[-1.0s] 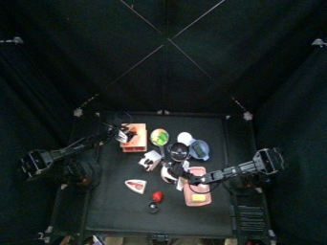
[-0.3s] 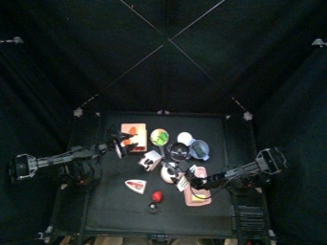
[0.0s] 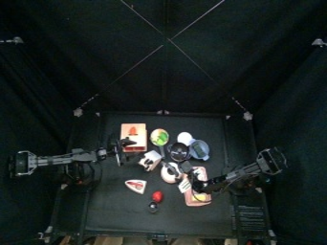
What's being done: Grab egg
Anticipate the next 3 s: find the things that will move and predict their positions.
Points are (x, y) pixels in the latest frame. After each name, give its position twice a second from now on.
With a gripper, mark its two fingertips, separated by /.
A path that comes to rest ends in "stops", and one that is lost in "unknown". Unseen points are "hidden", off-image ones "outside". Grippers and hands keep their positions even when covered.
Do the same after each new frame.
left gripper: (137, 143)/(138, 156) (138, 149)/(140, 163) stops
right gripper: (177, 180)/(188, 169) (187, 178)/(200, 171) stops

